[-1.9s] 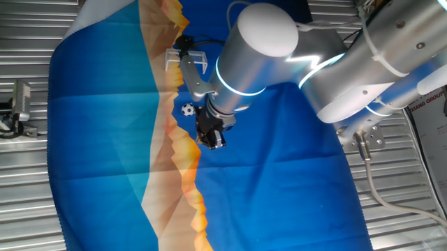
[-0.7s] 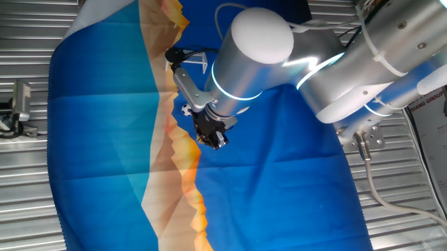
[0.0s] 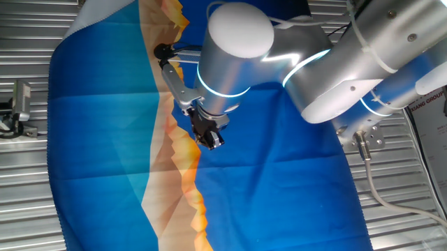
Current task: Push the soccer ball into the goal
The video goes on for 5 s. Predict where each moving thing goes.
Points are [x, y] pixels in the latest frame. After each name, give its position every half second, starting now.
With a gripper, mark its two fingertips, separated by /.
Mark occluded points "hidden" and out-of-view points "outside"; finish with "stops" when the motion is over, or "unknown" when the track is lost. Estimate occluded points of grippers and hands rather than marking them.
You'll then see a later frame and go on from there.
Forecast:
gripper: [199, 140]/[199, 140] [201, 138]/[201, 138] [206, 131]/[206, 131] [211, 126]/[211, 126] stops

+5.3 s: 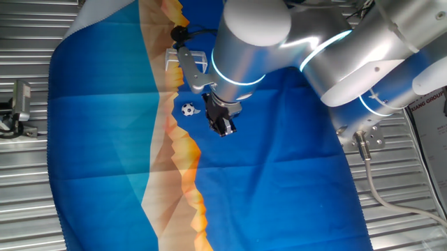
gripper: [212, 126]/[212, 126] [211, 127]/[211, 127] [211, 127]/[211, 127] [211, 127]/[211, 127] [211, 126]/[211, 126] [211, 126]/[211, 126] [211, 126]/[211, 126] [211, 127]/[211, 127] [208, 126]/[208, 126] [198, 125]/[198, 125] [194, 128]/[194, 128]

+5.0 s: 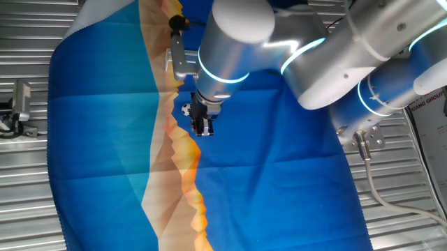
small black and white soccer ball: [188, 109] [188, 109] [188, 109] [188, 109] [188, 109] [188, 109] [188, 109] [188, 109] [187, 107] [184, 96] hidden
gripper: [194, 127]/[194, 127] [192, 126]/[192, 126] [192, 127]/[192, 127] [193, 127]/[193, 127] [195, 128]/[195, 128] [194, 127]/[194, 127] [187, 125]/[187, 125] [187, 123]/[187, 123] [187, 117]/[187, 117] [188, 109]/[188, 109] [184, 109]/[184, 109]

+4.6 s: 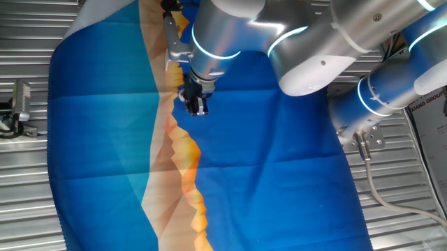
small black and white soccer ball: [184, 96] hidden hidden hidden hidden [184, 100] hidden [182, 92] [178, 98] [169, 105] [164, 111]
gripper: [188, 109]/[188, 109] [184, 109]/[184, 109] [181, 112]/[181, 112] [177, 115]/[177, 115] [177, 115]/[177, 115] [184, 115]/[184, 115] [182, 115]/[182, 115] [187, 102]/[187, 102] [188, 96]/[188, 96] [185, 100]/[185, 100] [186, 113]/[186, 113]

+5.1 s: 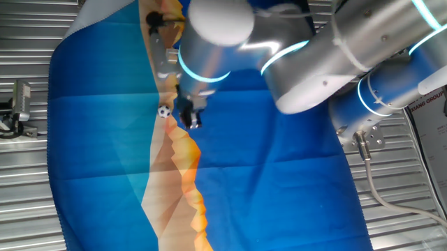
small black and white soccer ball: [163, 112] hidden hidden hidden hidden [166, 111] [166, 111] [166, 111] [183, 110] [196, 109] [203, 109]
gripper: [180, 120]/[180, 120] [164, 124]/[164, 124] [154, 127]/[154, 127] [154, 125]/[154, 125] [151, 122]/[151, 122] [149, 121]/[149, 121] [150, 113]/[150, 113] [150, 113]/[150, 113] [163, 112]/[163, 112] [155, 109]/[155, 109] [161, 108]/[161, 108]

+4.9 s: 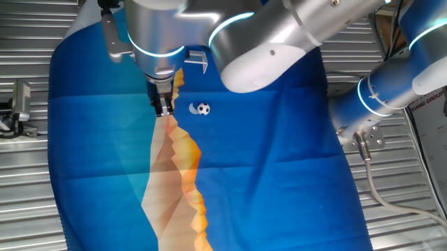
small black and white soccer ball: [203, 109] [203, 109] [203, 109] [203, 109] [203, 109] [203, 109] [203, 109] [203, 109] [203, 109] [192, 109] [192, 109]
gripper: [159, 108]/[159, 108] [171, 107]/[171, 107] [188, 103]/[188, 103] [212, 104]/[212, 104] [225, 108]/[225, 108] [223, 110]/[223, 110] [222, 110]/[222, 110] [217, 111]/[217, 111] [212, 107]/[212, 107] stops

